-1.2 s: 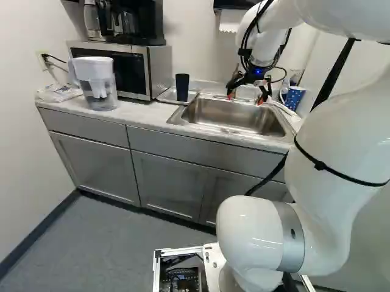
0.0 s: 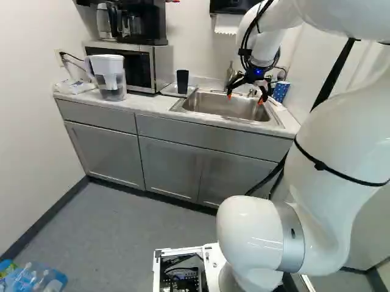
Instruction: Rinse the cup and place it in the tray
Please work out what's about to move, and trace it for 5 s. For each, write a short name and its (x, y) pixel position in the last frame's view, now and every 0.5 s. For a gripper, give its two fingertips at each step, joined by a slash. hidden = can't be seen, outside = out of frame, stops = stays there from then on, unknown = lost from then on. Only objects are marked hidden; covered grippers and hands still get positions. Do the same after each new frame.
black gripper with orange fingertips: (229, 99)/(258, 104) (229, 99)/(259, 104) (229, 99)/(259, 104) (229, 99)/(259, 104) (229, 99)/(259, 104) (229, 99)/(258, 105) (227, 101)/(256, 106) (223, 104)/(252, 109) (218, 109)/(247, 113) (212, 114)/(241, 117) (207, 119)/(236, 123)

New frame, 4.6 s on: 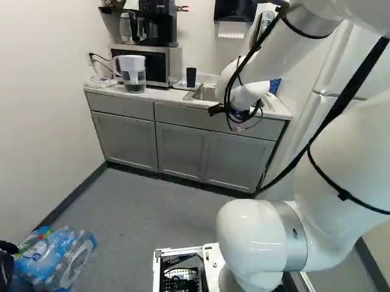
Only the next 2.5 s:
black gripper with orange fingertips: (211, 114)/(239, 117) (206, 120)/(235, 124) (203, 126)/(232, 130) (200, 130)/(230, 134) (199, 132)/(229, 137) (199, 133)/(229, 138)

